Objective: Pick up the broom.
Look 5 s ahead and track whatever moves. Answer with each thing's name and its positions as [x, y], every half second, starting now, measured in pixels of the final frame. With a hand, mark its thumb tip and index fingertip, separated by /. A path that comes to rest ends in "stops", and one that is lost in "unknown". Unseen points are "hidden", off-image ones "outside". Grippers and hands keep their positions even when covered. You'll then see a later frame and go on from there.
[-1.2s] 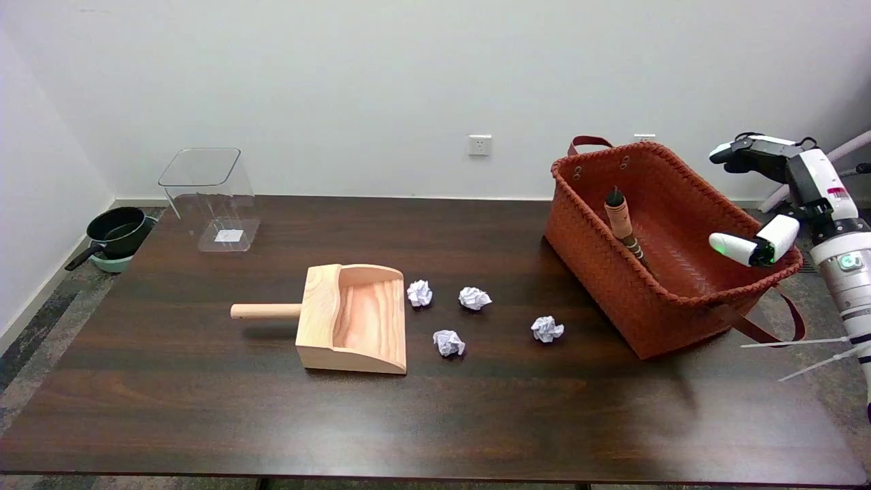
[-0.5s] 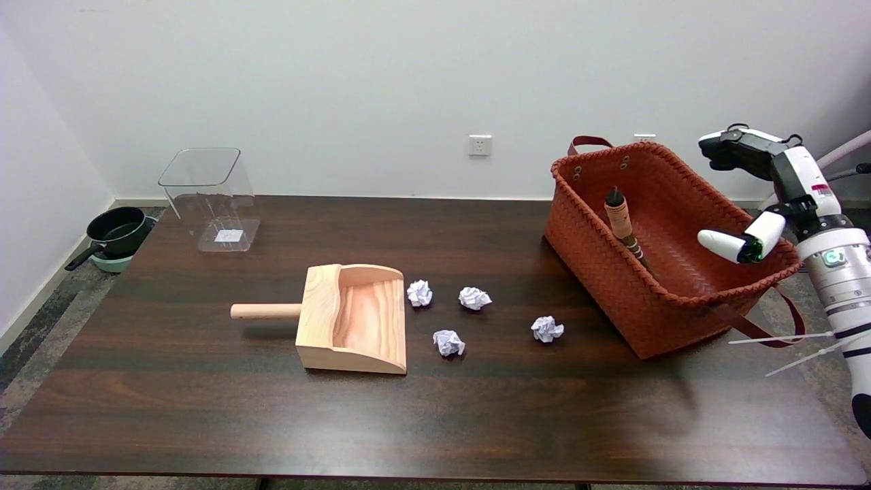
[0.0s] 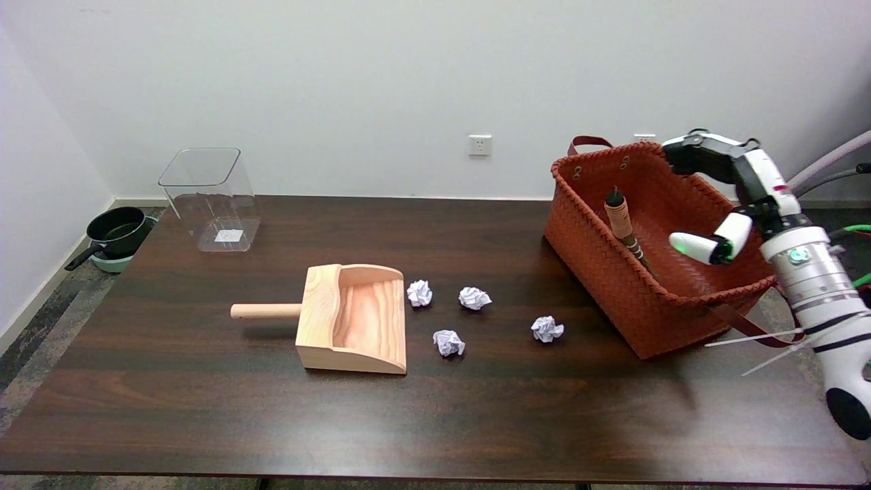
small broom with wooden handle: [641, 259] [641, 259] [641, 259] [641, 259] [641, 259] [641, 259] [642, 259] [644, 260] [641, 255] [642, 231] [648, 180]
white and black robot hand: [672, 238]/[664, 148] [650, 237]/[639, 154] [628, 236]/[615, 160] [612, 239]/[600, 163] [600, 238]/[585, 165] [594, 239]/[581, 173] [591, 223]/[592, 182] [587, 207]/[603, 190] [590, 197]/[608, 189] [598, 170]/[616, 164] [613, 116]/[632, 109]

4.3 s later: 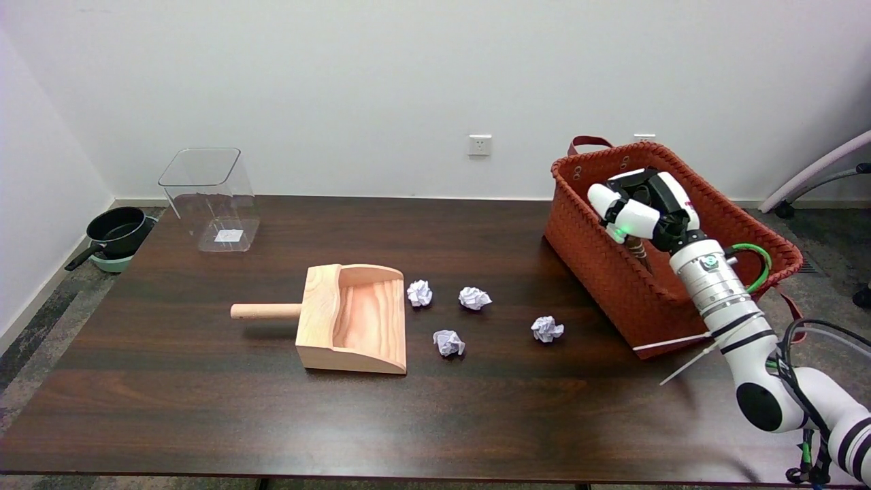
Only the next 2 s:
small broom with wooden handle: [640, 252] [646, 201] [652, 150] [644, 106] [599, 104]
white and black robot hand: [592, 192]/[610, 186] [607, 137]/[625, 131] [622, 83]/[641, 76] [619, 30]/[644, 25] [581, 20]/[607, 13]

